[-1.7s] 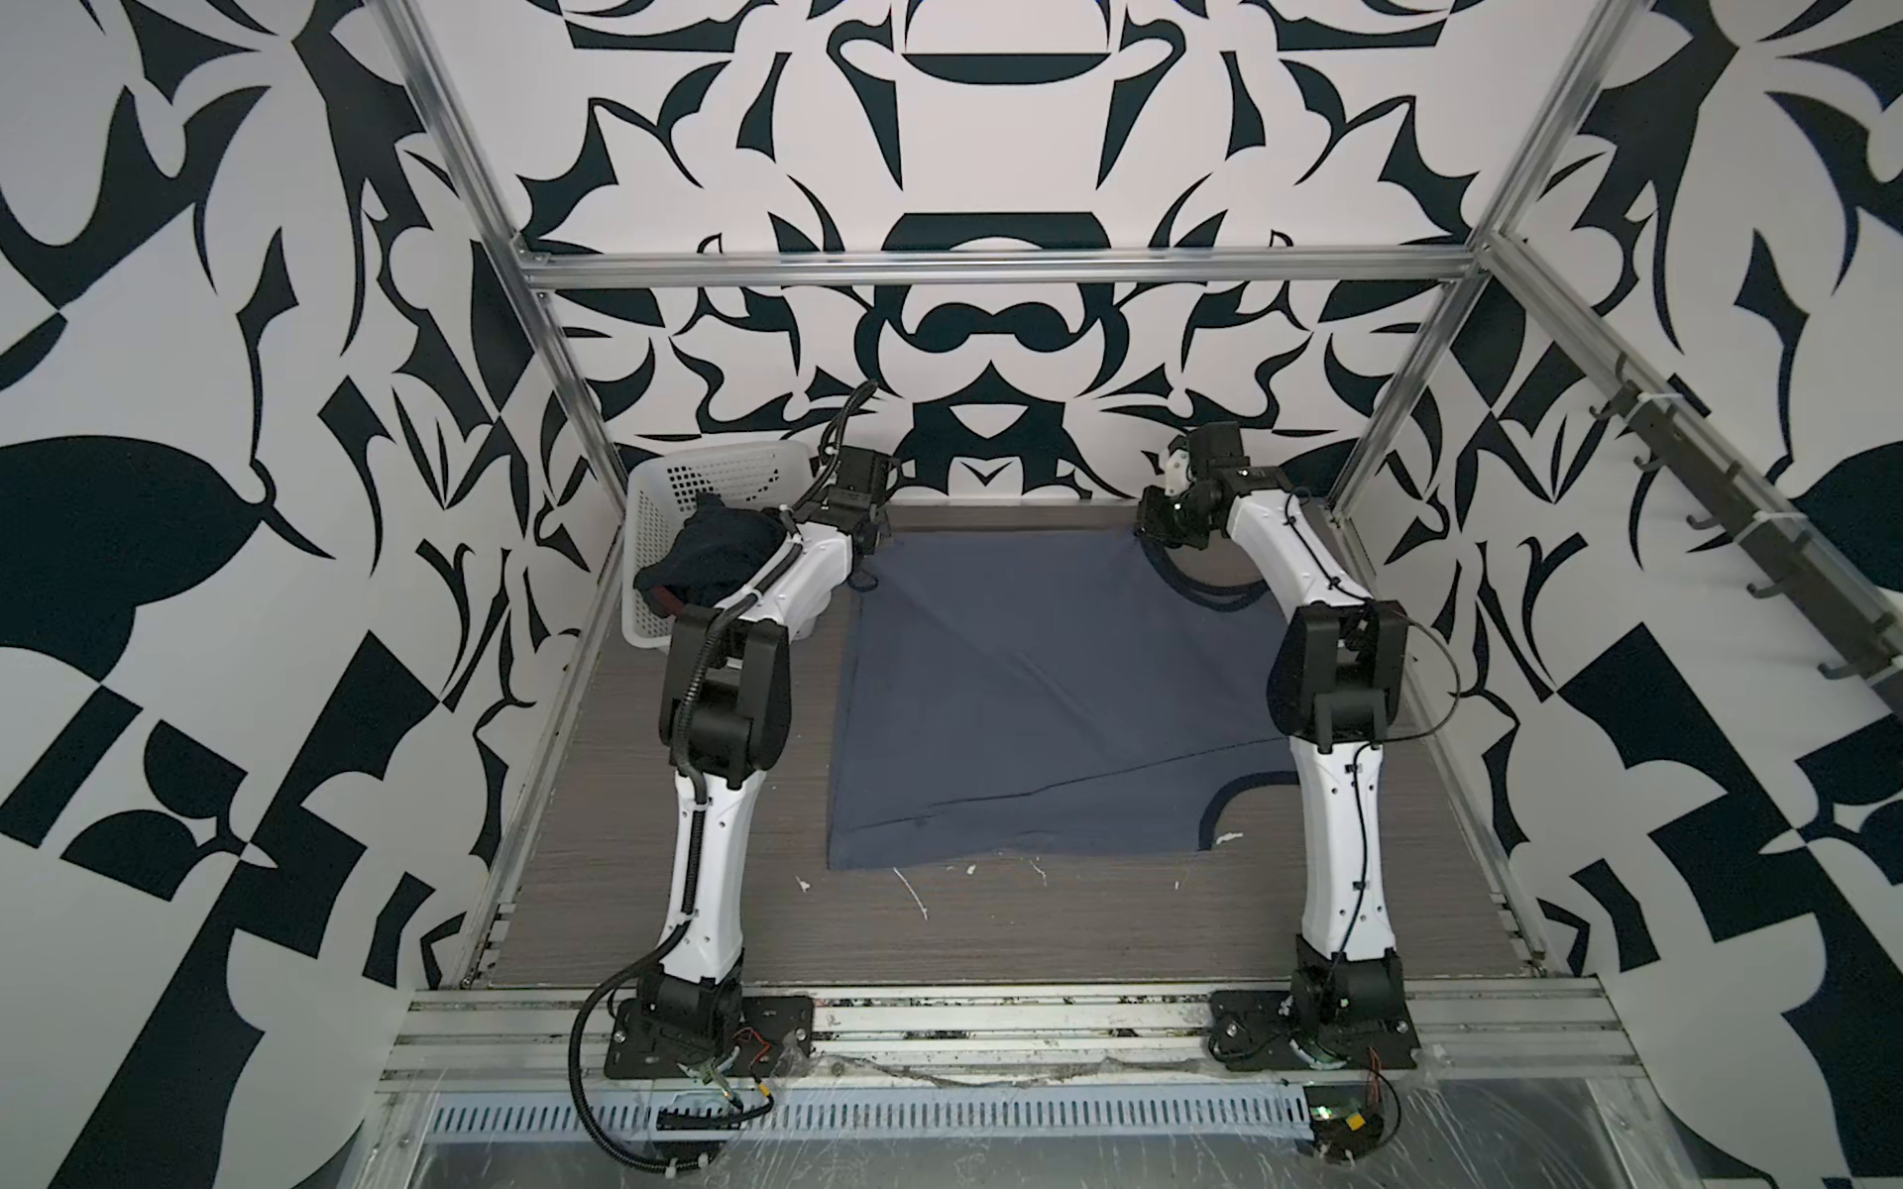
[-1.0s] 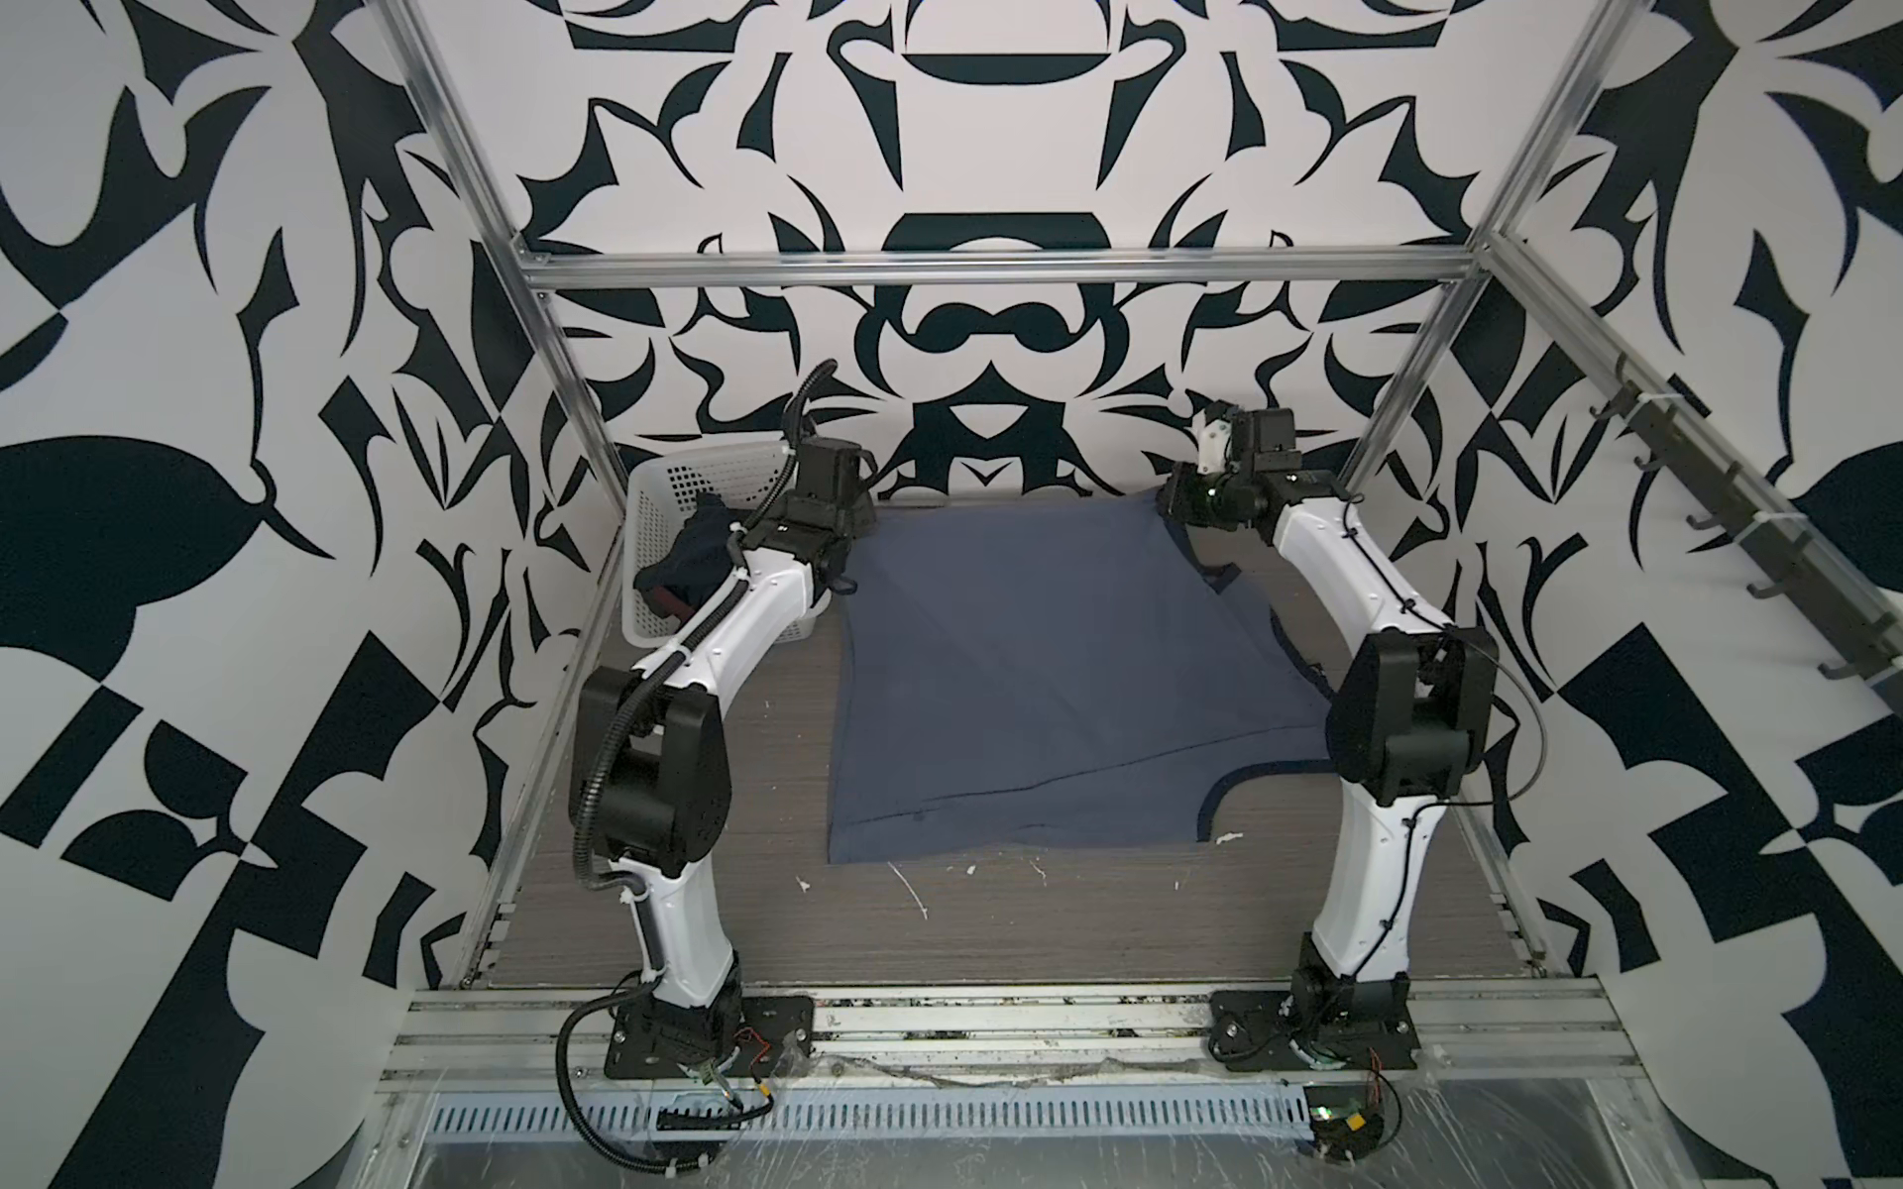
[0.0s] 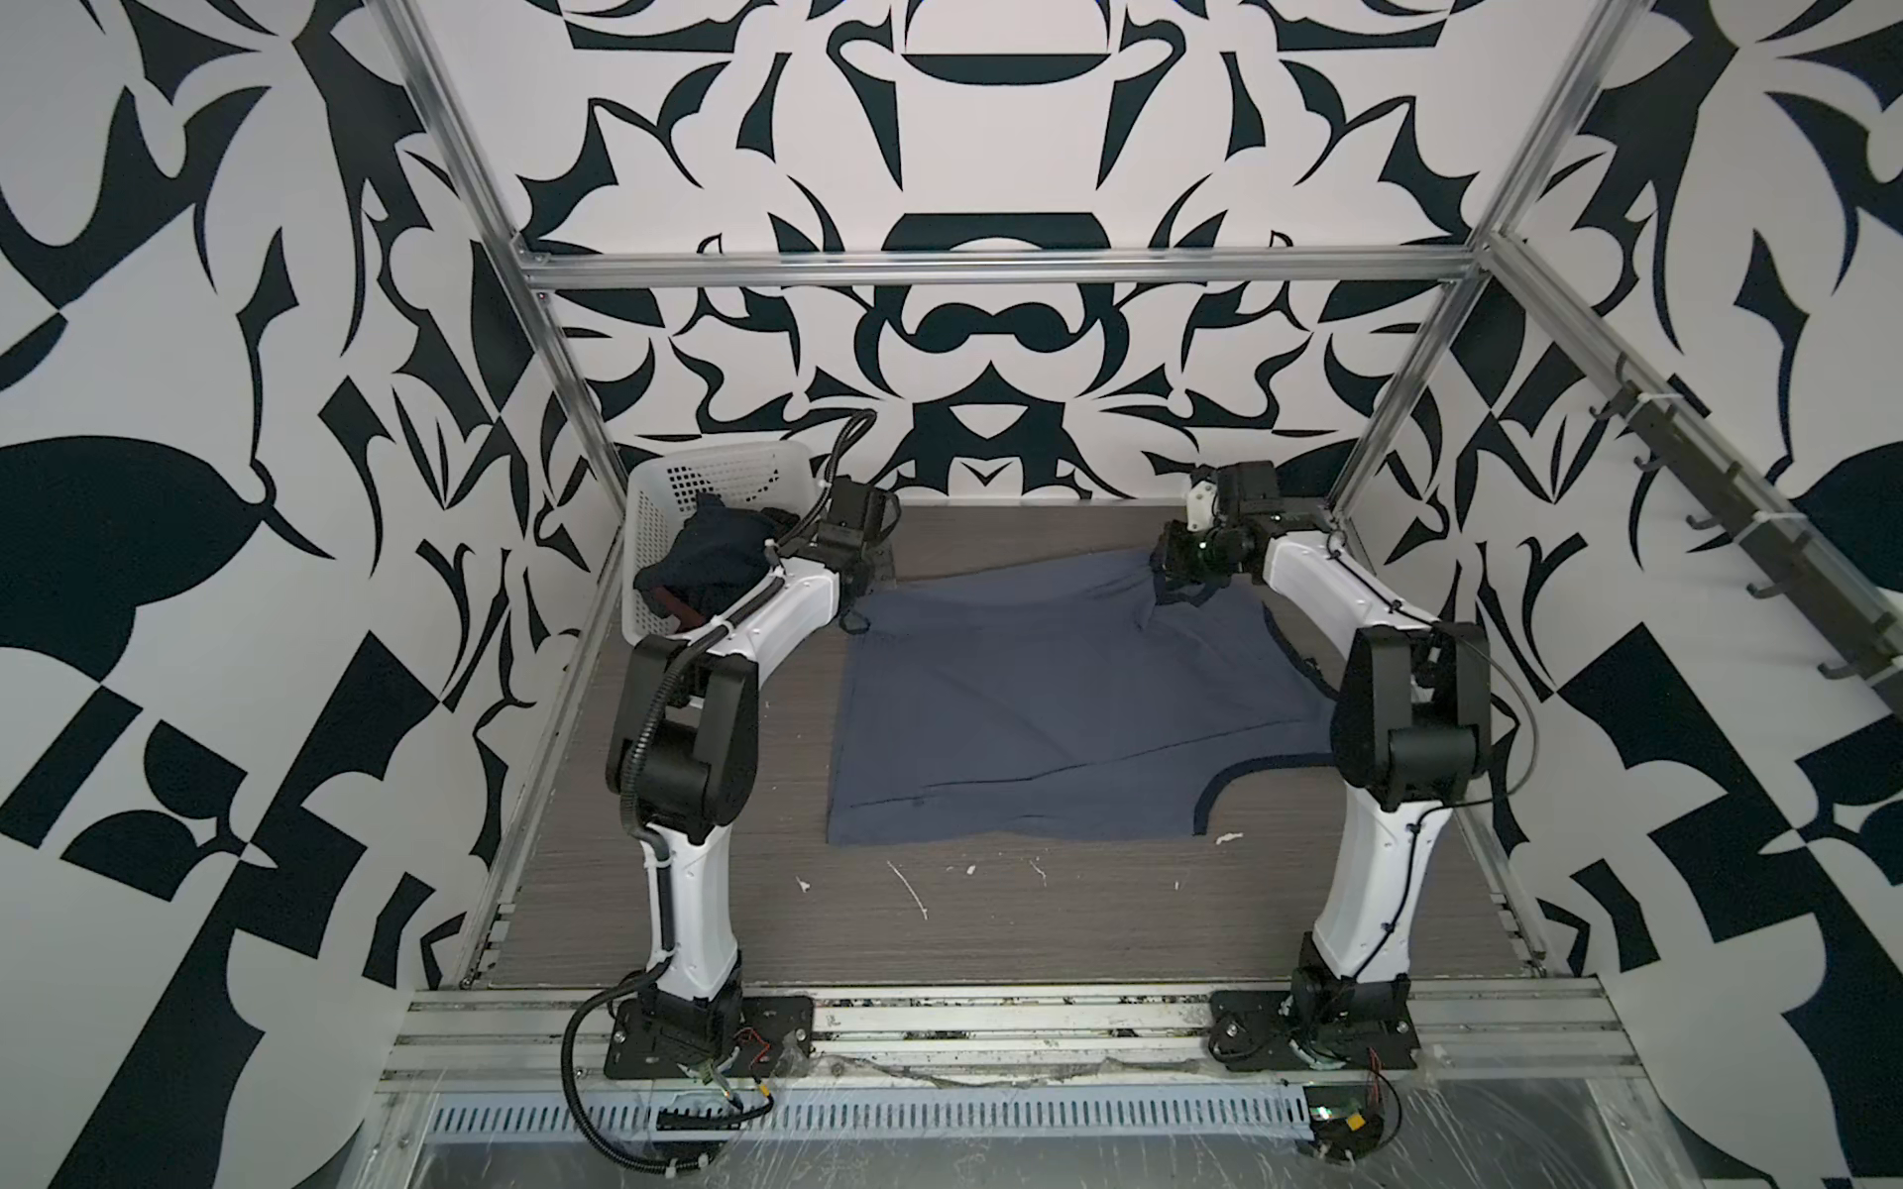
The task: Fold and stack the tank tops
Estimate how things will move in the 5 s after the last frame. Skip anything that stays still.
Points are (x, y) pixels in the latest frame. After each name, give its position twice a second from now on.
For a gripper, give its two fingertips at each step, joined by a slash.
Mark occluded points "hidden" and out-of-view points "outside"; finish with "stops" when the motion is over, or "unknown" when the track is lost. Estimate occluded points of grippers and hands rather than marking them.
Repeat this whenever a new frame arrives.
left gripper: (874, 580)/(883, 580) (871, 607)/(880, 605) (867, 635)/(876, 630) (866, 651)/(875, 645) (868, 651)/(877, 645) (867, 652)/(877, 646) (865, 655)/(876, 649) (863, 658)/(875, 652) (861, 662)/(873, 656) (861, 668)/(871, 662) (830, 641)/(839, 636)
right gripper: (1163, 559)/(1157, 553) (1160, 587)/(1154, 580) (1158, 616)/(1152, 608) (1154, 640)/(1148, 631) (1150, 653)/(1144, 644) (1148, 659)/(1141, 650) (1148, 662)/(1140, 654) (1148, 666)/(1139, 658) (1148, 669)/(1140, 660) (1155, 656)/(1149, 647) (1195, 608)/(1189, 599)

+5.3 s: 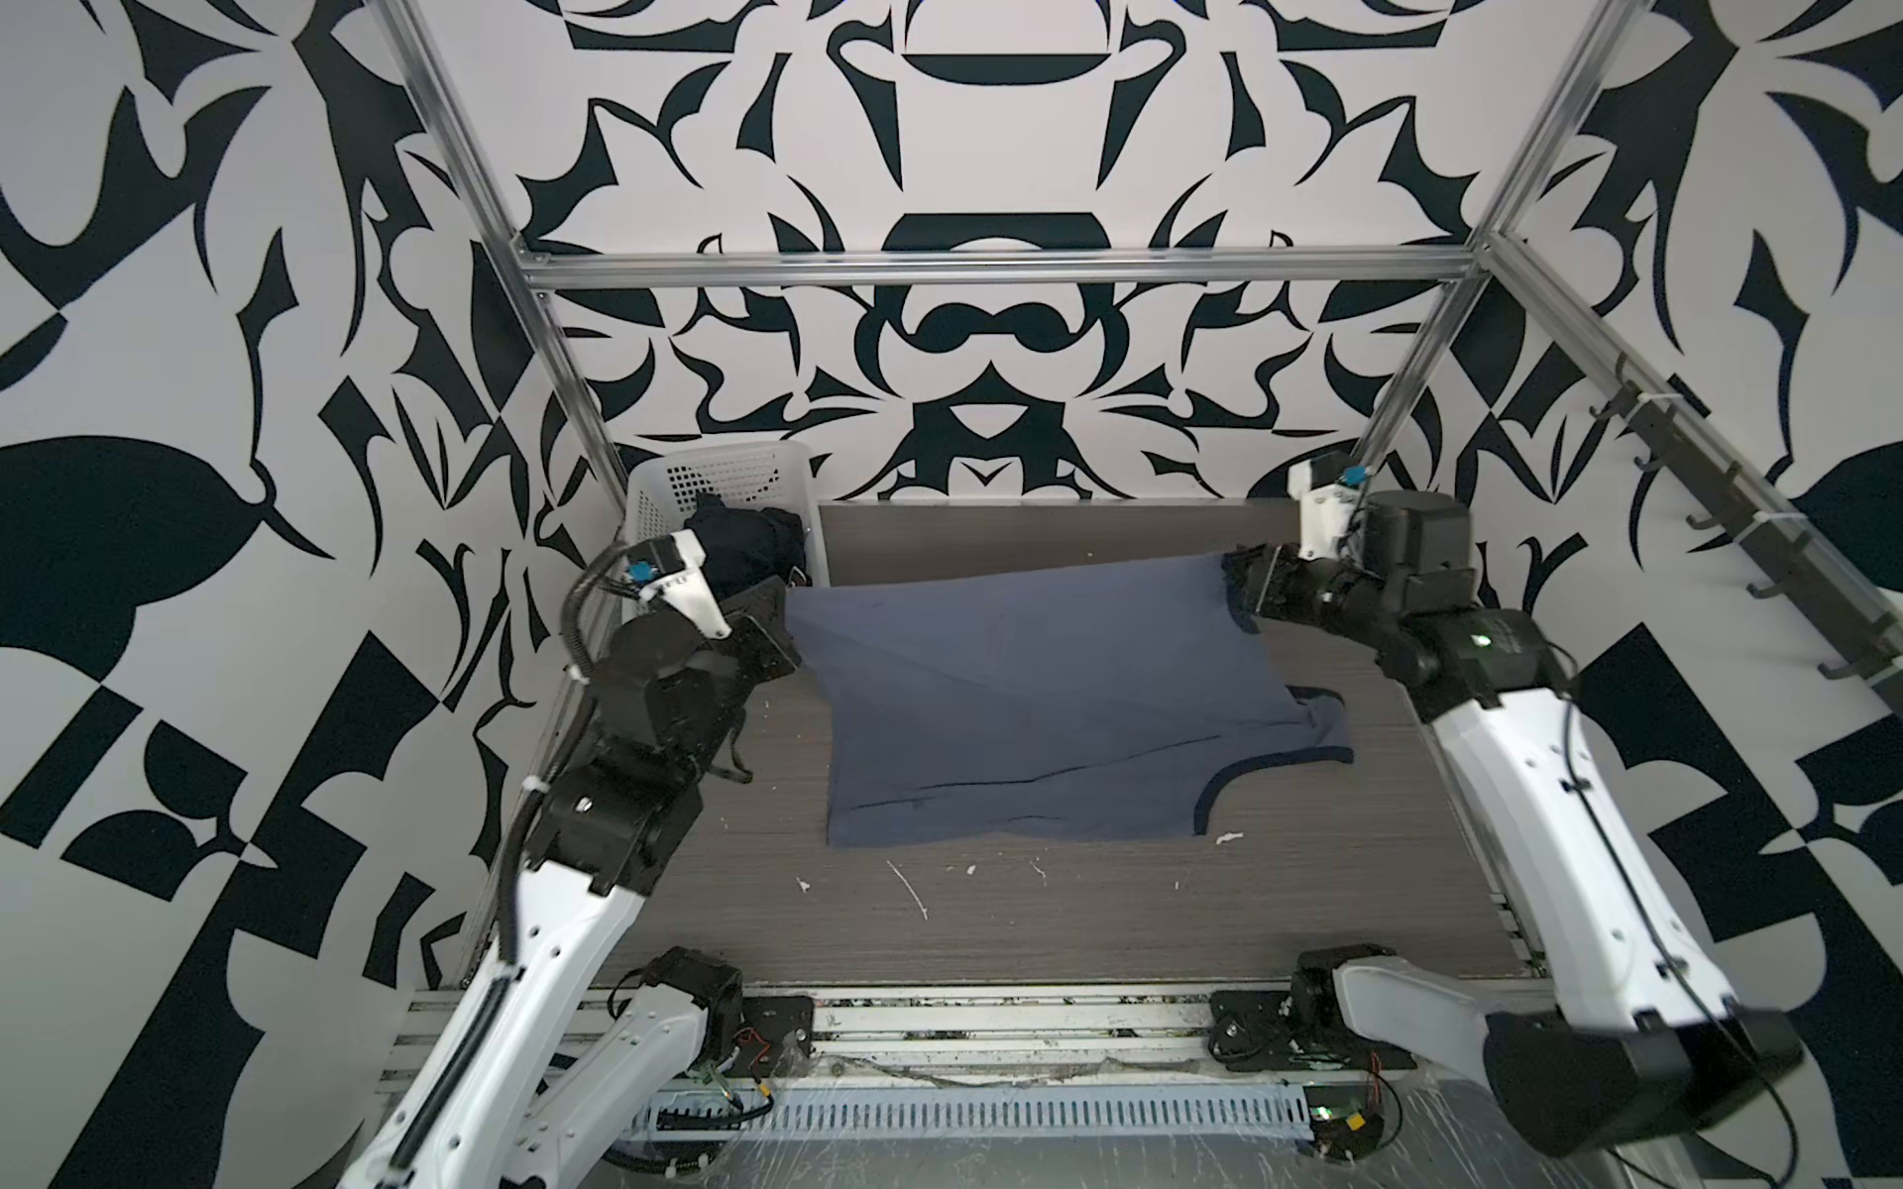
blue-gray tank top: (1050, 699) (1082, 675) (1070, 764) (1070, 744) (1073, 753) (1073, 767) (1078, 770) (1079, 770) (1079, 770) (1064, 757) (1049, 756)
left gripper: (782, 594)/(791, 592) (666, 541)/(675, 544) (822, 548)/(831, 549) (870, 552)/(879, 552) (853, 600)/(862, 598) (843, 660)/(852, 655) (846, 679)/(855, 659) (910, 667)/(921, 652) (929, 663)/(938, 653) (899, 659)/(908, 652) (885, 659)/(896, 651)
right gripper: (1240, 565)/(1234, 556) (1442, 526)/(1436, 514) (1254, 556)/(1248, 546) (1169, 562)/(1163, 553) (1161, 612)/(1155, 603) (1170, 679)/(1164, 670) (1214, 683)/(1208, 665) (1254, 636)/(1248, 624) (1253, 619)/(1247, 610) (1249, 590)/(1243, 581) (1253, 618)/(1247, 607)

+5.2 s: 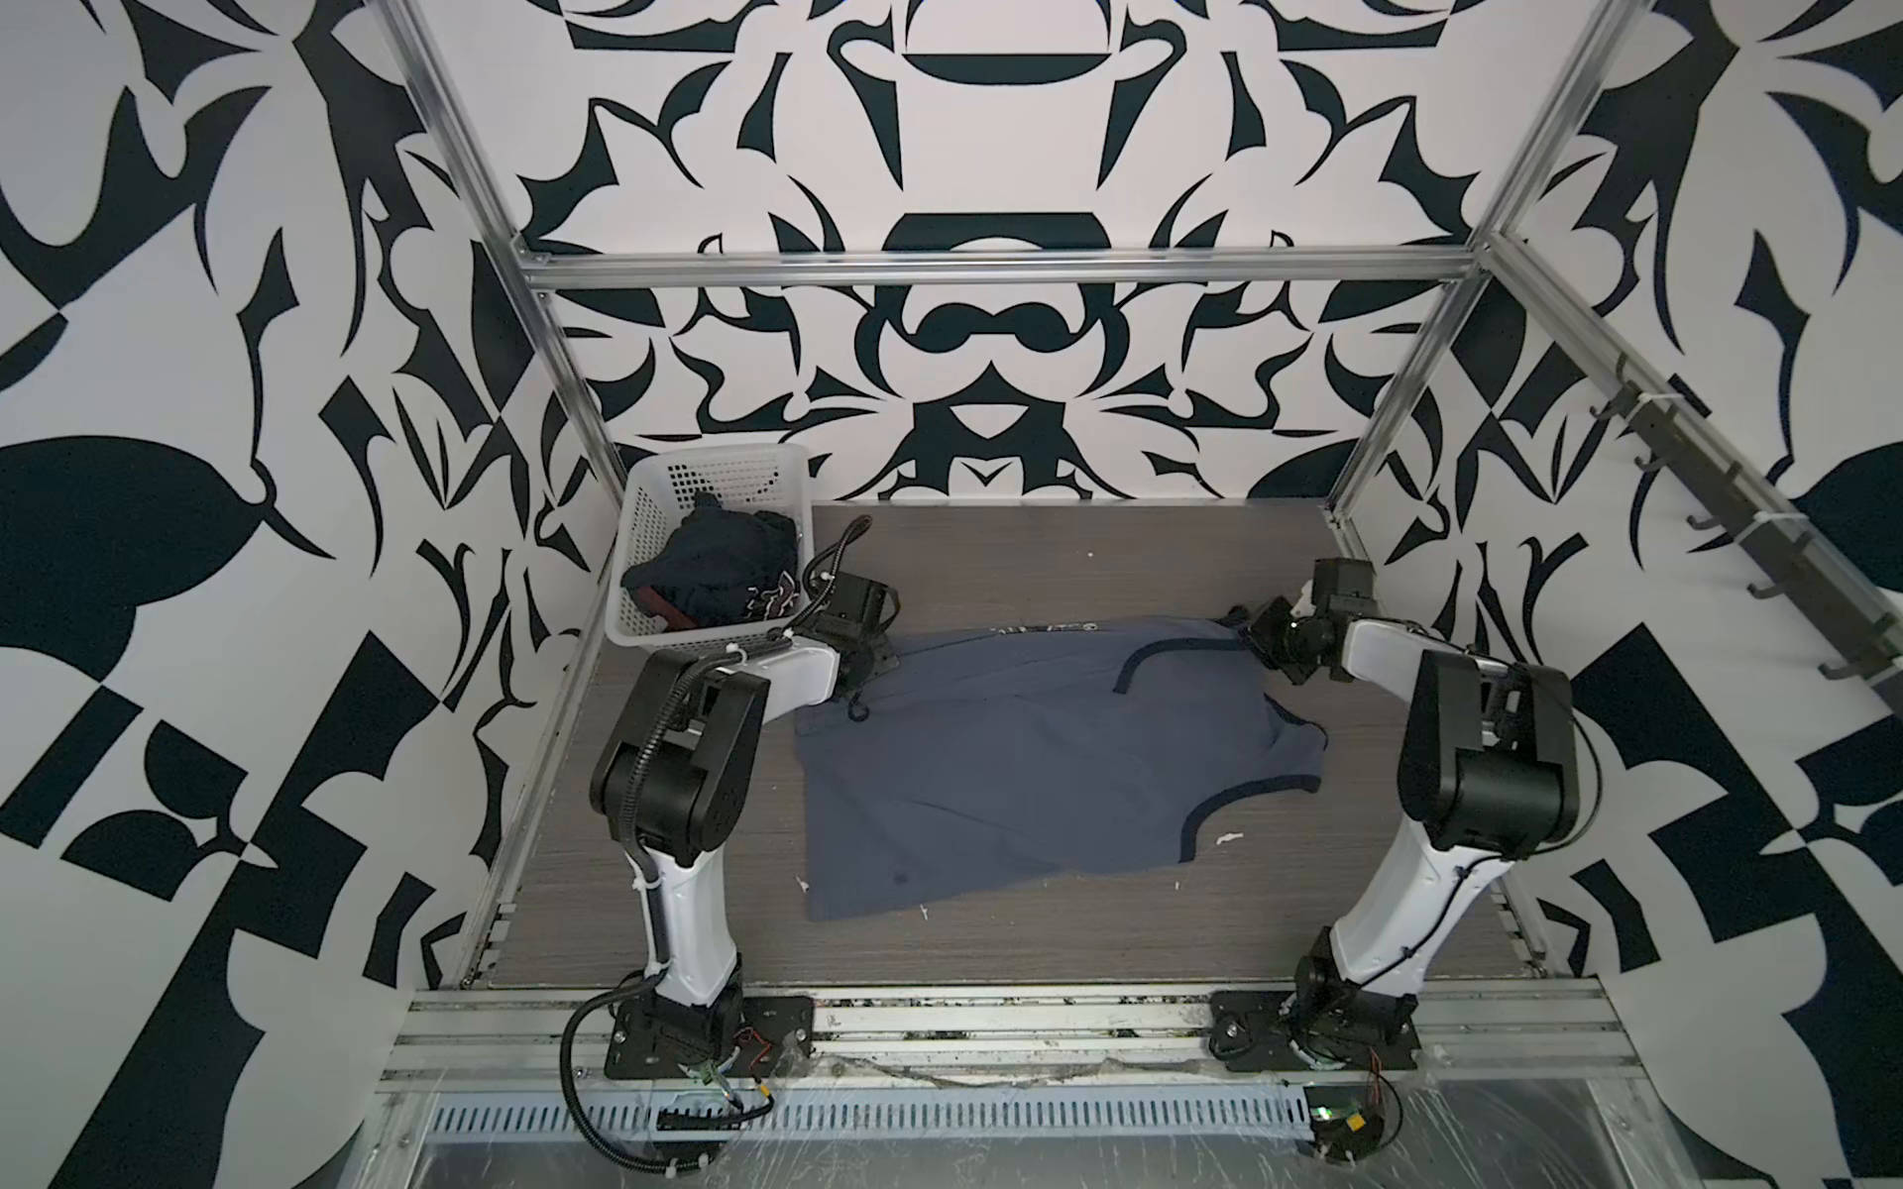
blue-gray tank top: (1044, 758) (1044, 758) (1044, 758) (1044, 758) (1044, 758) (1044, 755) (1048, 734) (1052, 716) stops
left gripper: (883, 660)/(895, 651) (875, 709)/(892, 697) (867, 758)/(888, 742) (854, 830)/(878, 811) (841, 913)/(862, 894) (851, 903)/(862, 892) (846, 822)/(855, 816) (844, 741)/(853, 732) (836, 721)/(847, 714) (824, 725)/(844, 702) (885, 740)/(905, 720)
right gripper: (1255, 639)/(1249, 627) (1239, 680)/(1229, 663) (1223, 721)/(1210, 698) (1207, 786)/(1192, 761) (1194, 864)/(1181, 845) (1190, 857)/(1183, 847) (1180, 789)/(1174, 781) (1142, 704)/(1136, 695) (1131, 676)/(1125, 667) (1180, 678)/(1166, 654) (1235, 750)/(1221, 729)

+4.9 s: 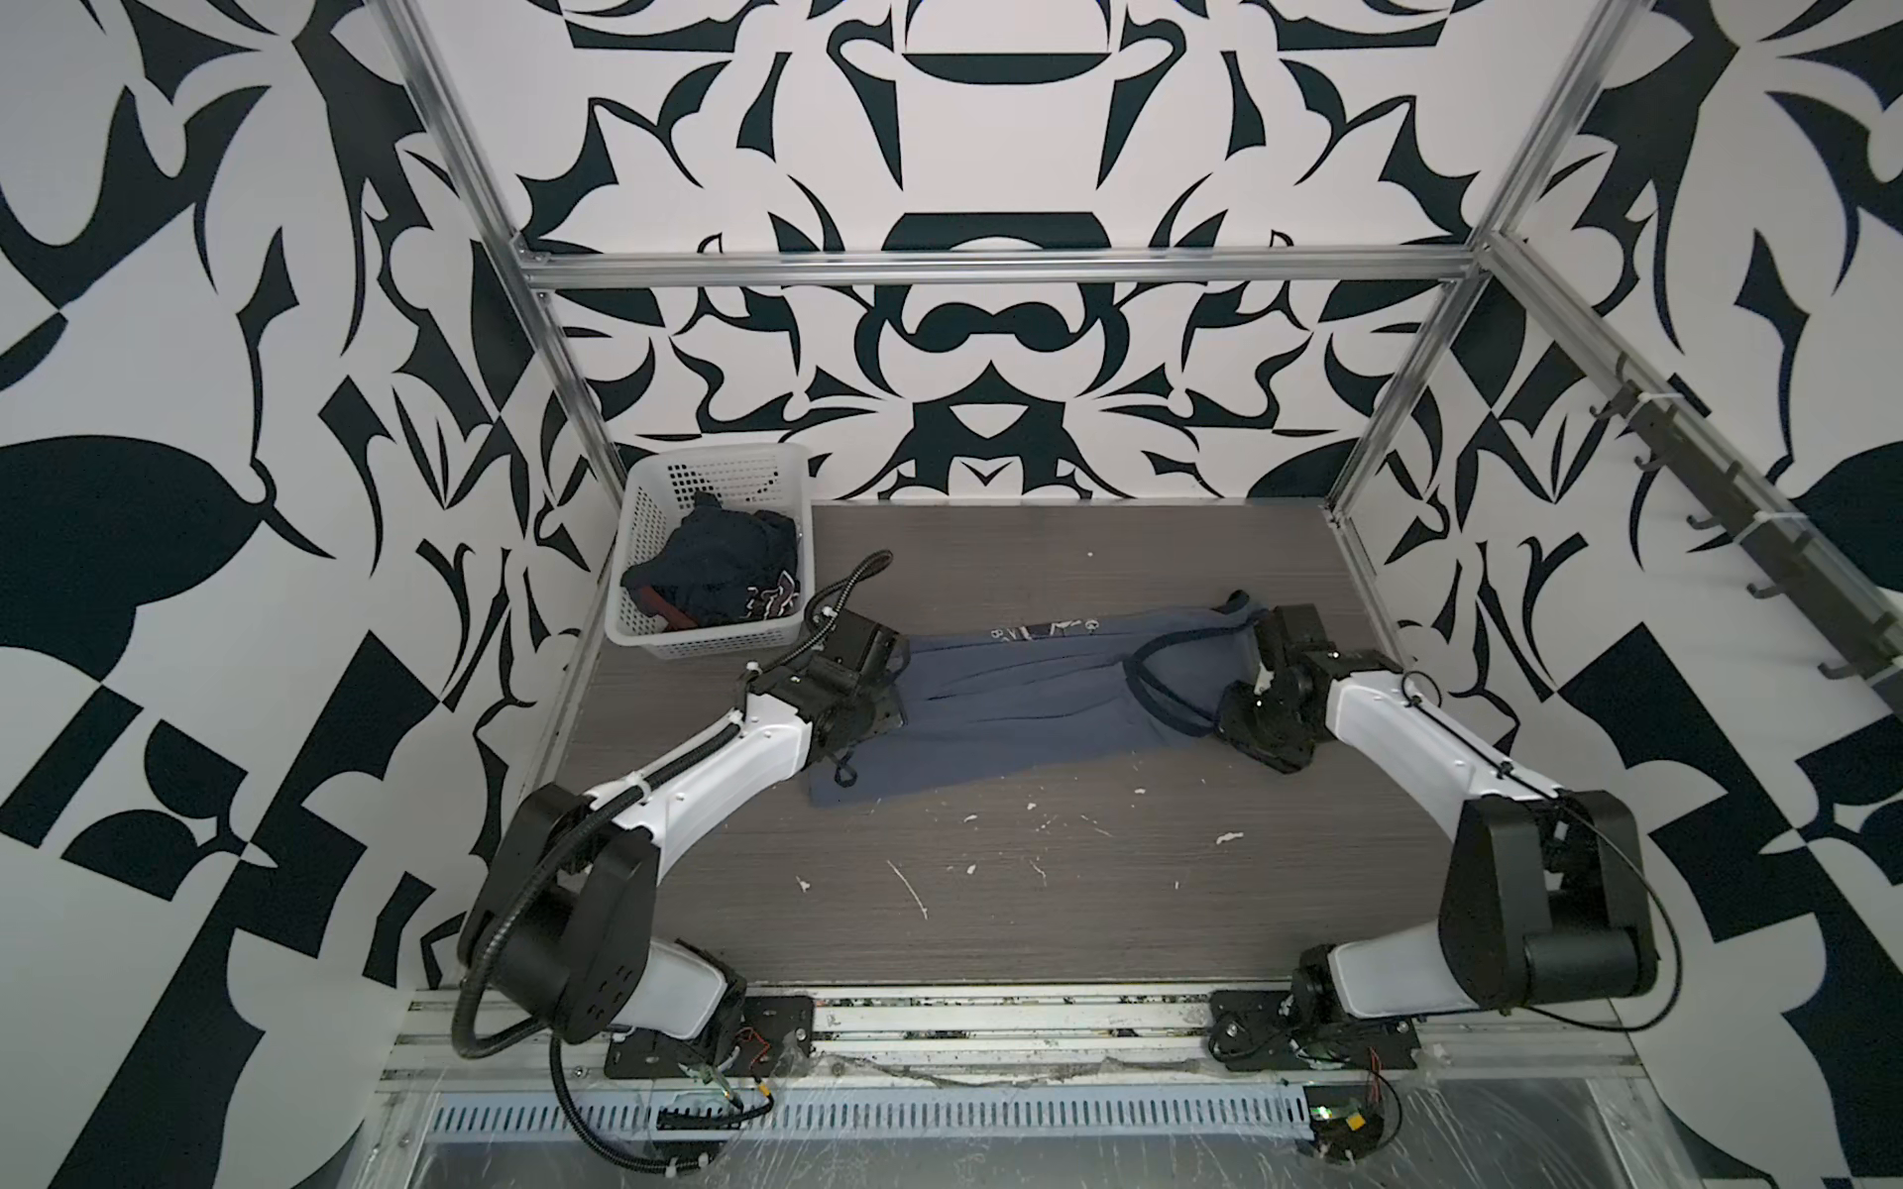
left gripper: (883, 737)/(904, 716) (889, 746)/(907, 728) (886, 746)/(901, 734) (886, 746)/(900, 735) (884, 748)/(897, 738) (883, 750)/(895, 741) (883, 752)/(895, 743) (890, 759)/(902, 749) (937, 805)/(948, 793) (1013, 892)/(1027, 864) (950, 805)/(959, 766)
right gripper: (1231, 746)/(1216, 722) (1246, 761)/(1234, 746) (1252, 696)/(1243, 687) (1264, 715)/(1252, 700) (1262, 678)/(1252, 667) (1265, 653)/(1255, 640) (1275, 654)/(1263, 631) (1252, 669)/(1241, 648) (1186, 663)/(1178, 654) (1155, 610)/(1146, 599) (1159, 632)/(1145, 612)

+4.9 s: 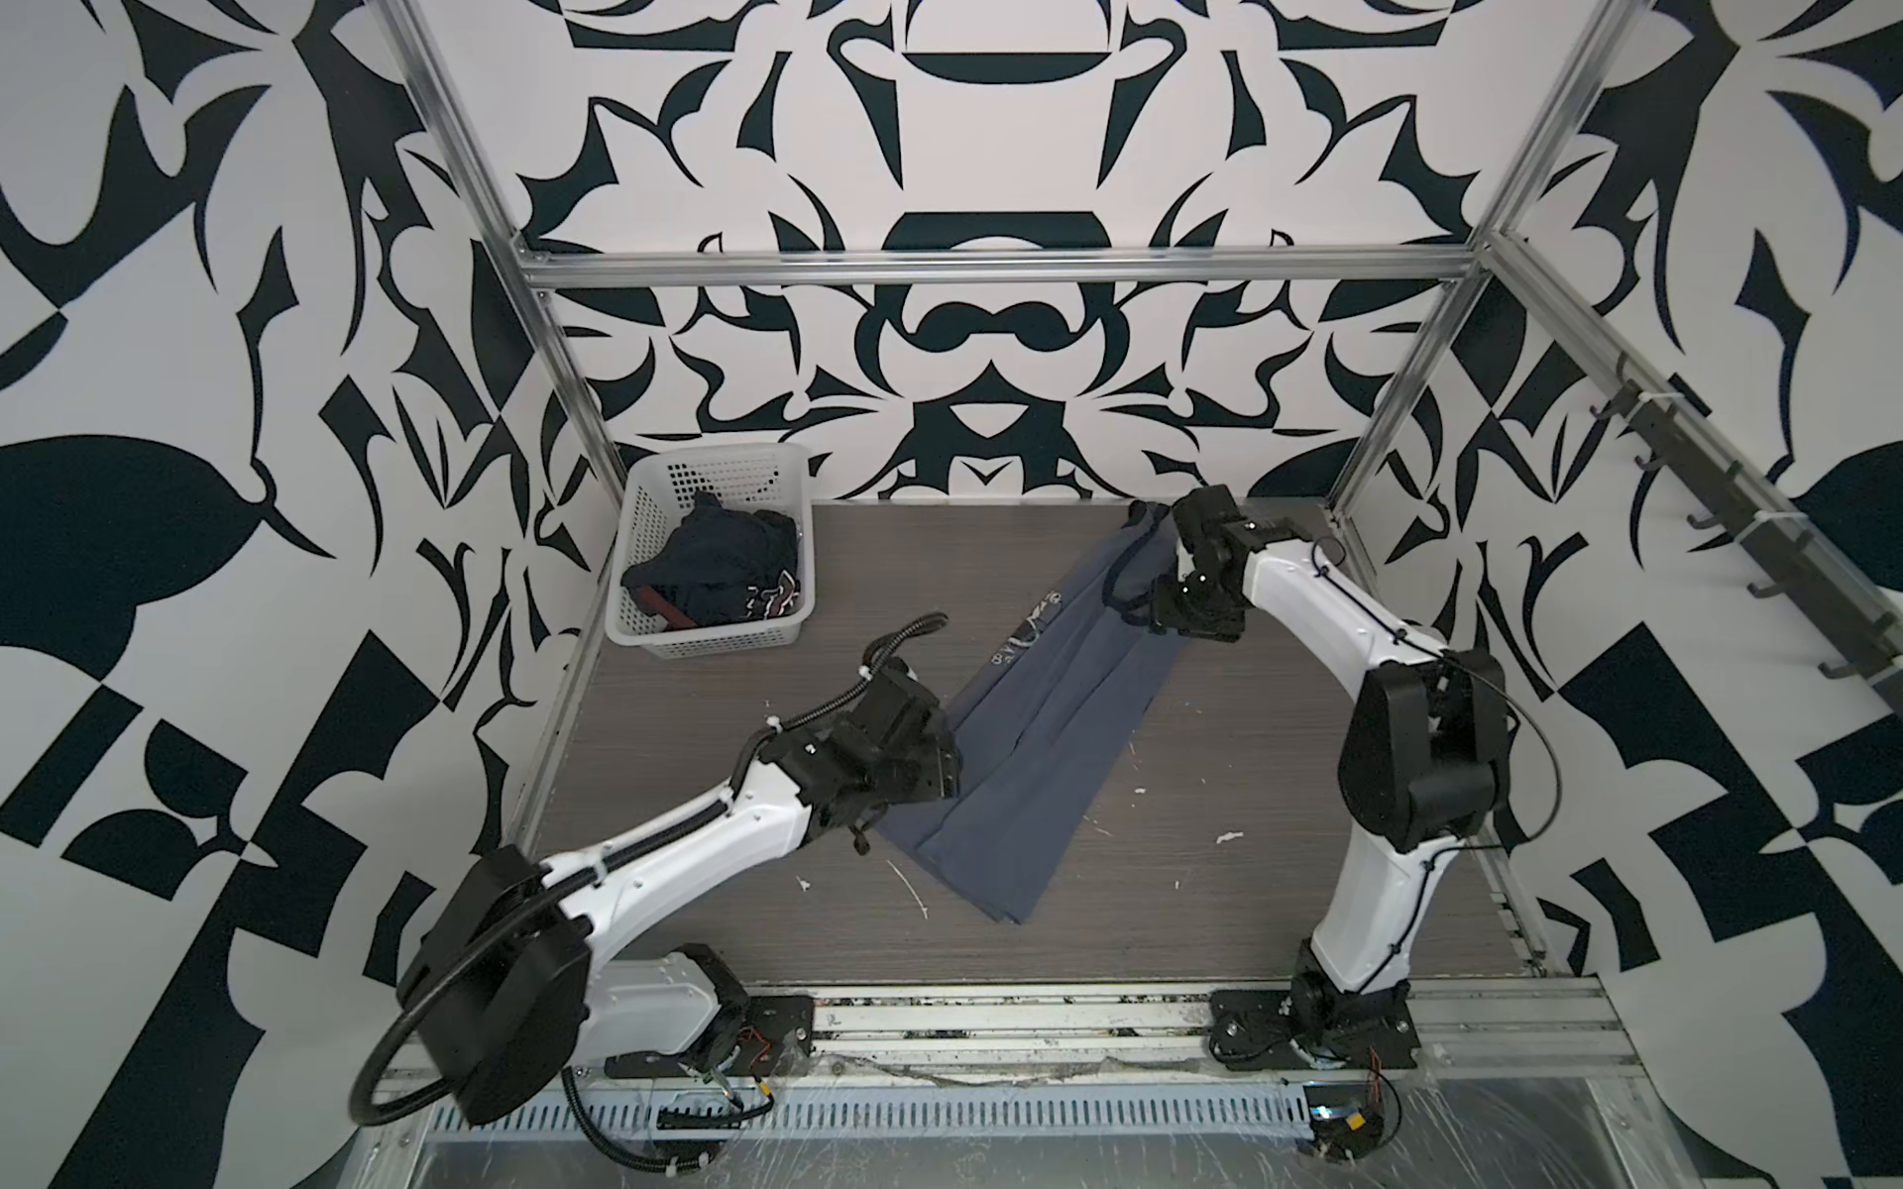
blue-gray tank top: (1047, 716) (1056, 724) (1057, 726) (1047, 720) (1041, 716) (1043, 718) (1049, 694) (1050, 650) (1048, 629) stops
left gripper: (948, 800)/(957, 758) (962, 842)/(973, 816) (963, 870)/(974, 849) (948, 880)/(960, 851) (947, 889)/(959, 861) (957, 897)/(967, 881) (969, 846)/(975, 837) (988, 723)/(994, 715) (990, 641)/(996, 635) (974, 634)/(984, 618) (967, 695)/(981, 675)
right gripper: (1166, 630)/(1151, 609) (1117, 642)/(1106, 627) (1103, 686)/(1094, 671) (1129, 766)/(1118, 746) (1138, 848)/(1126, 825) (1132, 898)/(1122, 882) (1139, 849)/(1133, 840) (1126, 734)/(1120, 725) (1103, 645)/(1097, 636) (1129, 643)/(1119, 627) (1132, 702)/(1120, 683)

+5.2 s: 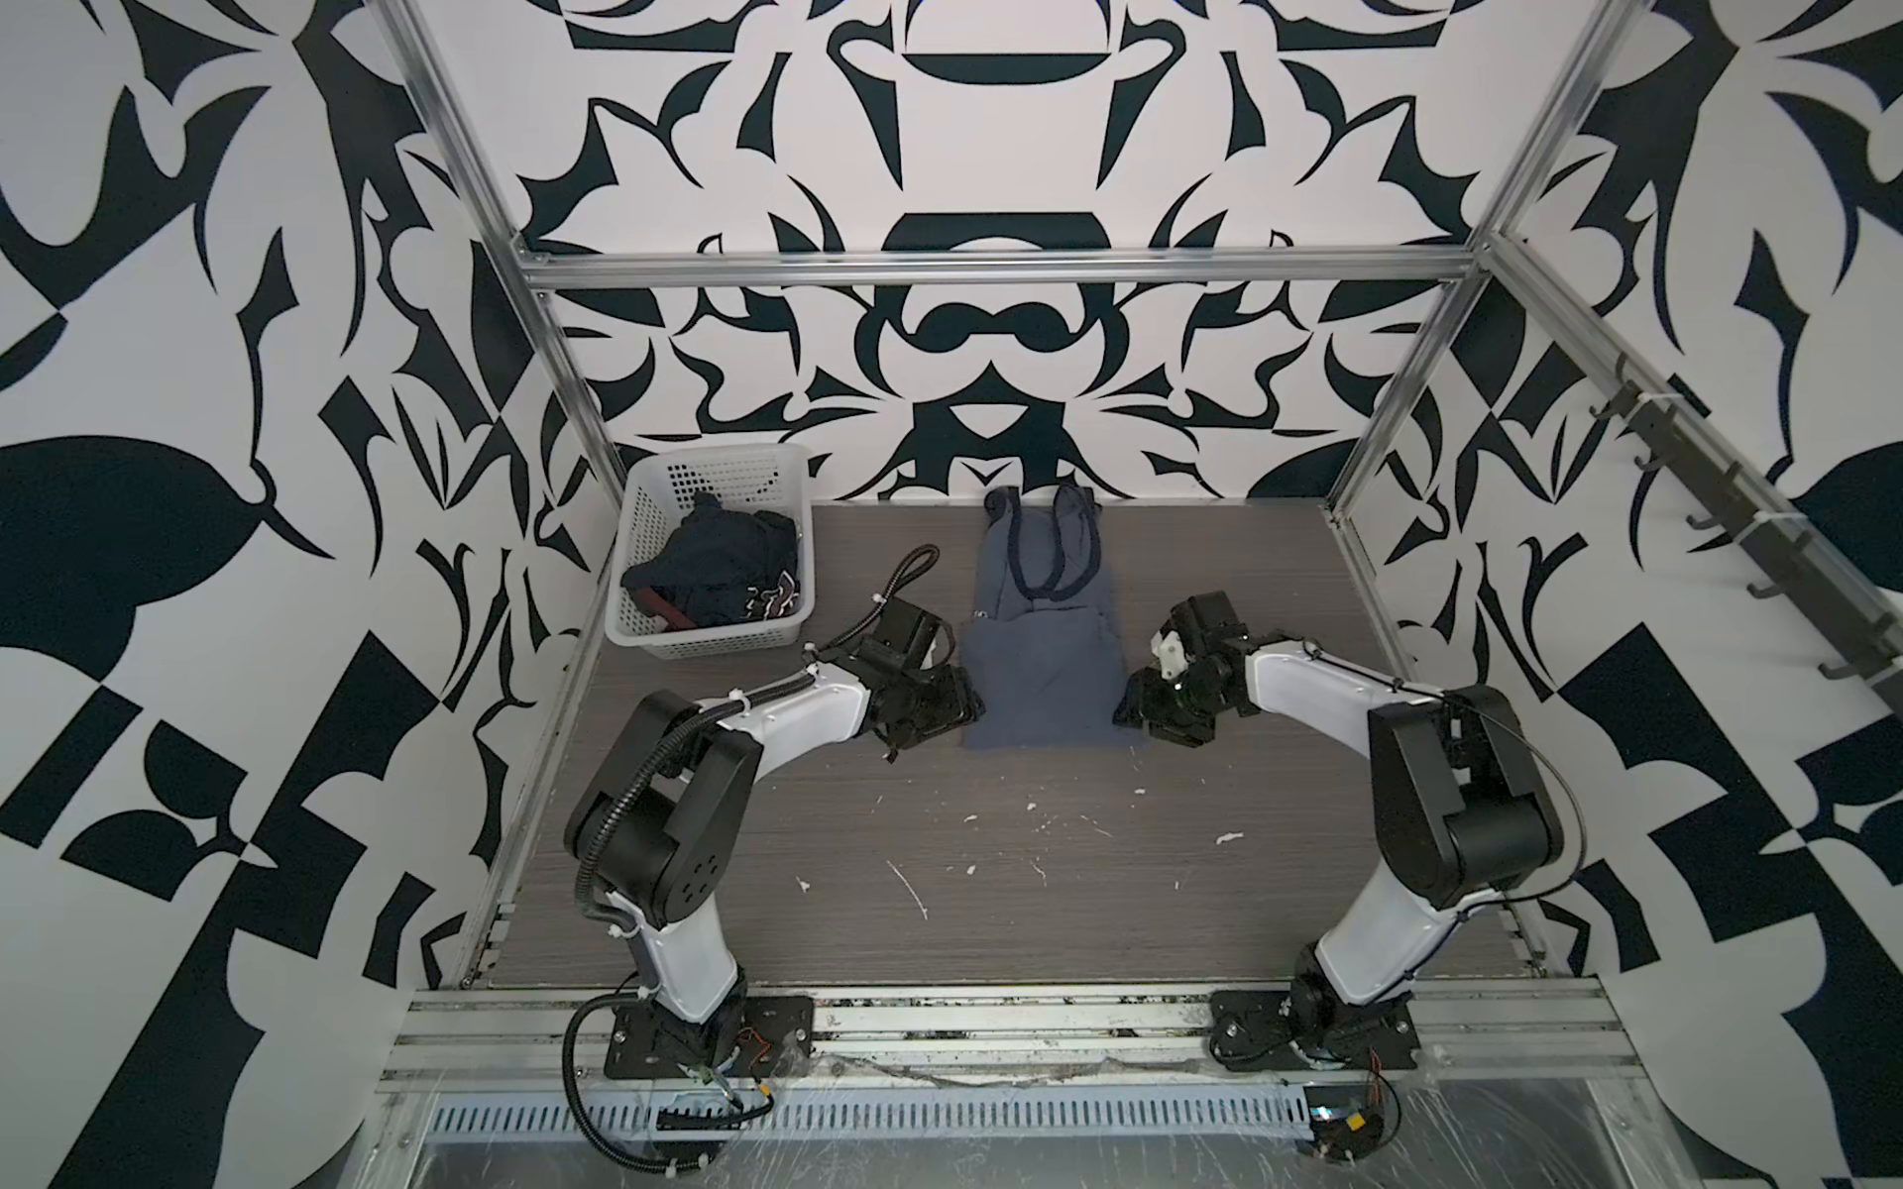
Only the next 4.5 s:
blue-gray tank top: (1050, 627) (1050, 627) (1065, 645) (1068, 653) (1071, 661) stops
left gripper: (966, 725)/(981, 704) (984, 734)/(990, 725) (981, 740)/(987, 731) (988, 714)/(994, 705) (995, 688)/(1001, 679) (1000, 664)/(1006, 655) (1008, 653)/(1014, 644) (1026, 633)/(1032, 624) (987, 654)/(999, 633) (999, 752)/(1011, 734)
right gripper: (1130, 731)/(1118, 710) (1133, 737)/(1127, 728) (1151, 770)/(1145, 761) (1144, 736)/(1138, 727) (1137, 701)/(1131, 692) (1133, 676)/(1128, 667) (1139, 669)/(1133, 660) (1154, 672)/(1148, 663) (1171, 693)/(1160, 672) (1163, 791)/(1151, 773)

